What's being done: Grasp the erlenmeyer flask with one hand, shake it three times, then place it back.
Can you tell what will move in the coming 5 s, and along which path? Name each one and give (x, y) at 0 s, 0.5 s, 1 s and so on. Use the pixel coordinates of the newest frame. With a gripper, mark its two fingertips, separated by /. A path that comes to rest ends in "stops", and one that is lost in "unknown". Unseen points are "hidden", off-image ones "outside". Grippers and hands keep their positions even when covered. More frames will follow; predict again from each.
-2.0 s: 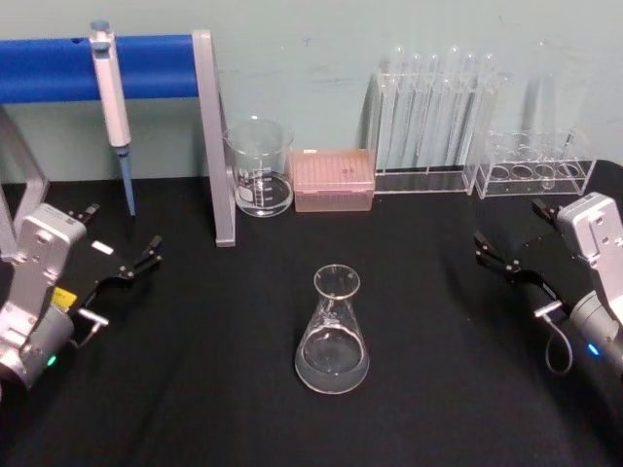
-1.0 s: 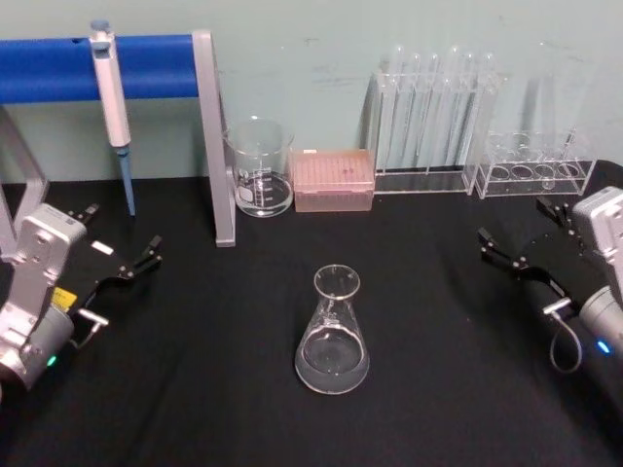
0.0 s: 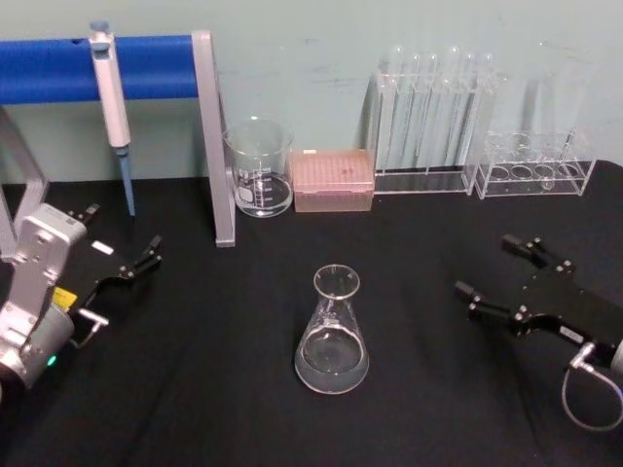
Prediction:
robot's right gripper: (463, 289)/(508, 245) (418, 318)/(453, 265) (379, 327)/(409, 271) (355, 327)/(382, 271) (340, 324)/(365, 269) (324, 322)/(349, 267) (320, 321)/(344, 268) (320, 320)/(344, 267) (320, 320)/(345, 267) (320, 320)/(345, 267) (324, 309)/(339, 277)

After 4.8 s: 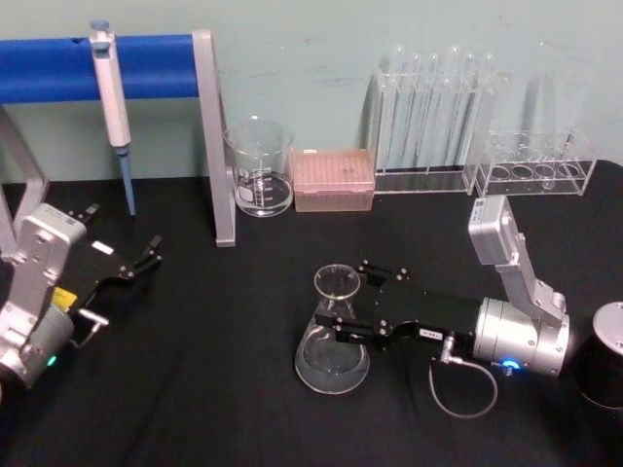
glass erlenmeyer flask: (333, 334) (333, 333) (339, 310) (349, 272) (358, 233) (360, 218) (356, 219) (303, 253) (264, 276) (346, 221) (459, 185)
robot's right gripper: (322, 314)/(341, 272) (326, 304)/(337, 281) (326, 304)/(337, 281) (330, 290)/(342, 267) (353, 204)/(369, 181) (380, 171)/(399, 151) (367, 179)/(384, 158) (283, 232)/(294, 203) (251, 254)/(261, 222) (350, 182)/(368, 157) (490, 148)/(515, 129)

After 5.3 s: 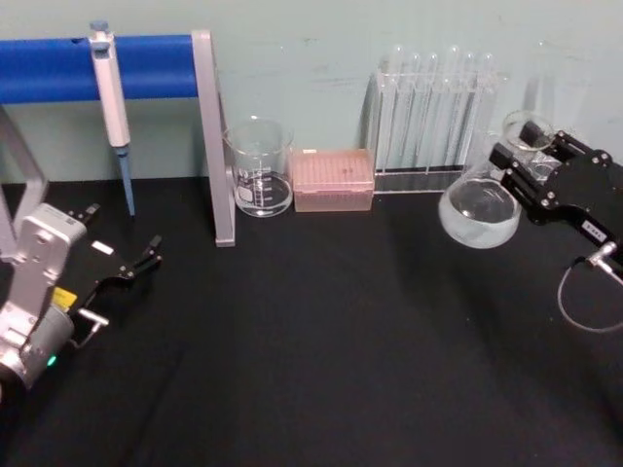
glass erlenmeyer flask: (493, 184) (396, 224) (307, 268) (314, 257) (406, 231) (498, 206) (437, 223) (338, 250) (314, 260) (313, 270) (318, 287)
robot's right gripper: (501, 152)/(526, 134) (398, 190)/(417, 168) (308, 237)/(322, 208) (319, 224)/(335, 196) (445, 173)/(466, 153) (529, 167)/(554, 149) (438, 183)/(459, 163) (328, 221)/(343, 194) (316, 229)/(330, 201) (315, 233)/(330, 206) (319, 247)/(333, 219)

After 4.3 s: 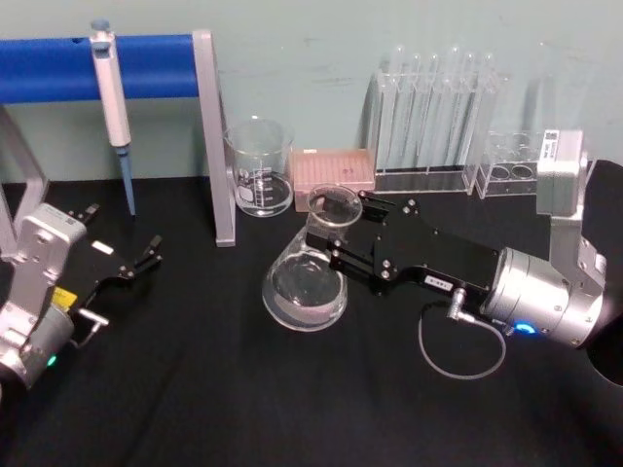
glass erlenmeyer flask: (311, 263) (316, 280) (321, 297) (324, 315) (324, 335) (322, 341) (321, 346) stops
robot's right gripper: (315, 231)/(329, 203) (318, 240)/(332, 212) (322, 261)/(335, 234) (324, 287)/(335, 261) (323, 305)/(333, 279) (319, 314)/(329, 287) (316, 319)/(326, 293) stops

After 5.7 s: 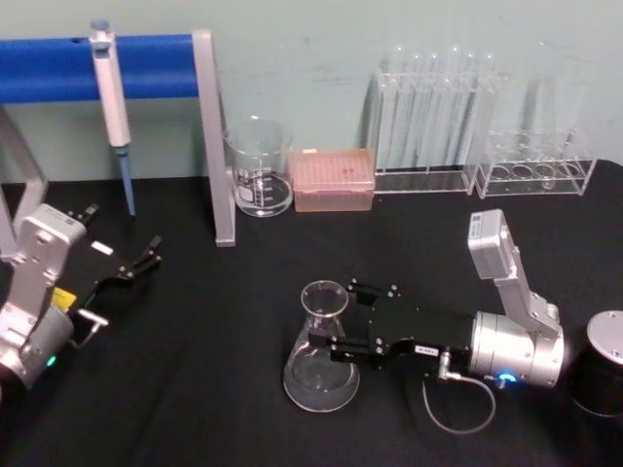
robot's right gripper: (315, 332)/(329, 293) (313, 339)/(333, 284) (313, 338)/(333, 283) (320, 349)/(340, 294) (370, 351)/(394, 301) (427, 255)/(467, 223) (422, 221)/(472, 195) (419, 251)/(468, 227) stops

